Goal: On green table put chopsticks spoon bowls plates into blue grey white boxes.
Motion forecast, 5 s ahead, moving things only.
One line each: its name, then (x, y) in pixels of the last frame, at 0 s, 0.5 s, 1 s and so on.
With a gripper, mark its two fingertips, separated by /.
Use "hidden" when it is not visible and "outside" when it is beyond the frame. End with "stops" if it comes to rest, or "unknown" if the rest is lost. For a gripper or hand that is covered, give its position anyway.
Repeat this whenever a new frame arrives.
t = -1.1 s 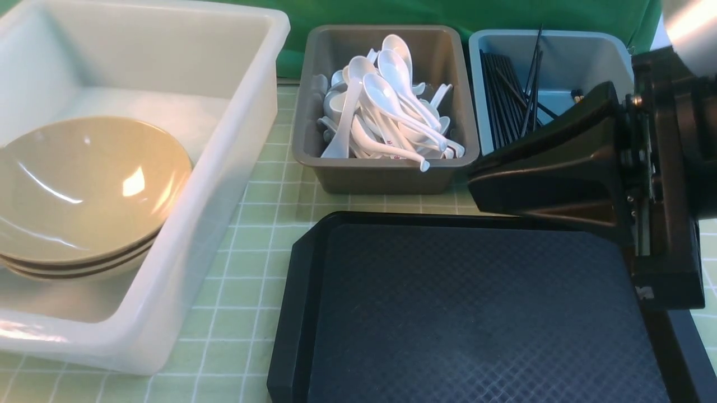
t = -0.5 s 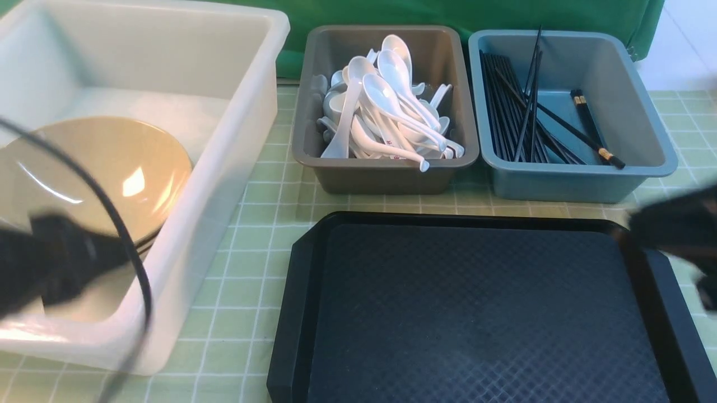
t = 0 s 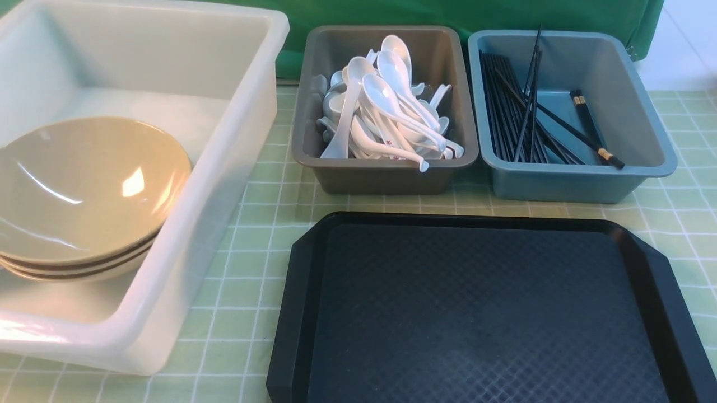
robot's left gripper: outside outside (6, 343)/(6, 343) (70, 367)/(70, 367) stops

